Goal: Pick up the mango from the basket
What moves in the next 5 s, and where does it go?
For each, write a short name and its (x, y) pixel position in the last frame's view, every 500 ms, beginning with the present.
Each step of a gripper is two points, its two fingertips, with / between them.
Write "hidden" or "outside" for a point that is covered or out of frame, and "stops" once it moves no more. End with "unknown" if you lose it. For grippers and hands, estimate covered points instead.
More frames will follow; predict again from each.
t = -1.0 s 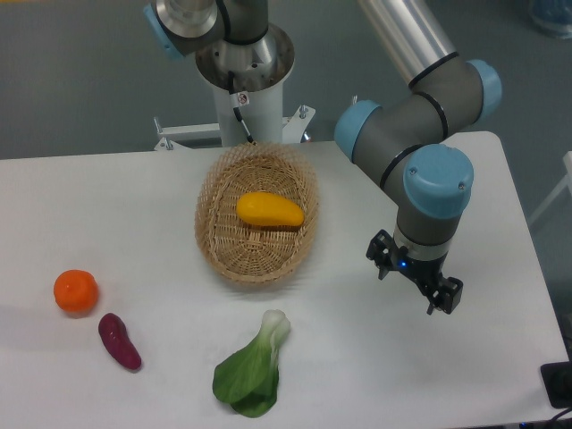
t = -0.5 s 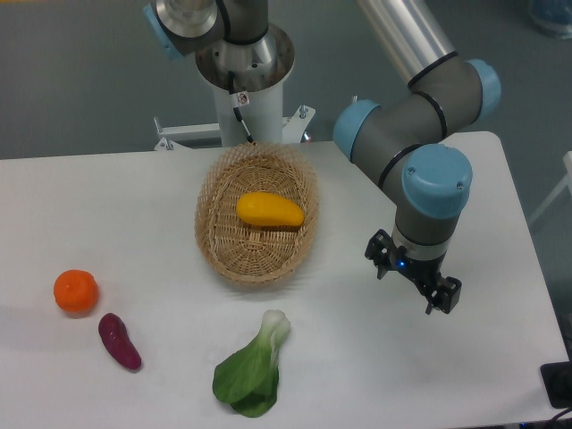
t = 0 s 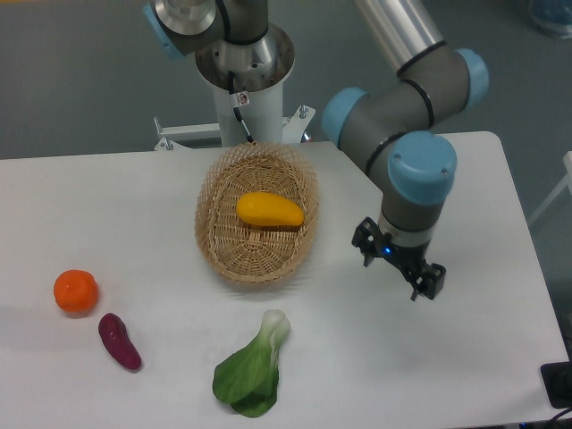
yellow mango: (270, 210) (270, 210) (270, 210) (270, 210) (270, 210) (270, 210) (270, 210) (271, 211) (278, 216) (301, 226) (344, 249)
gripper: (417, 299)/(372, 268) (367, 264)/(329, 233) (319, 253)/(286, 220) (279, 248)/(252, 212) (262, 231)/(243, 193) (264, 225)/(247, 186) (257, 222)/(241, 183) (259, 229)/(246, 200) (264, 232)/(254, 209) (289, 242)/(272, 220) (337, 271)/(314, 249)

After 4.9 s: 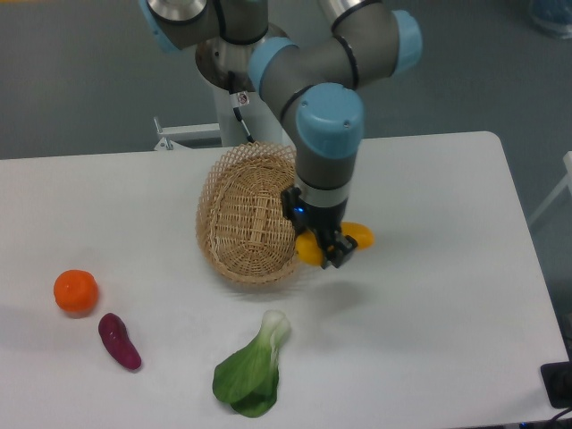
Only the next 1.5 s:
yellow mango: (333, 243) (381, 270) (399, 277) (418, 284)
gripper: (326, 264)/(304, 242) (374, 290)/(347, 269) (399, 306)/(372, 285) (415, 307)/(386, 287)

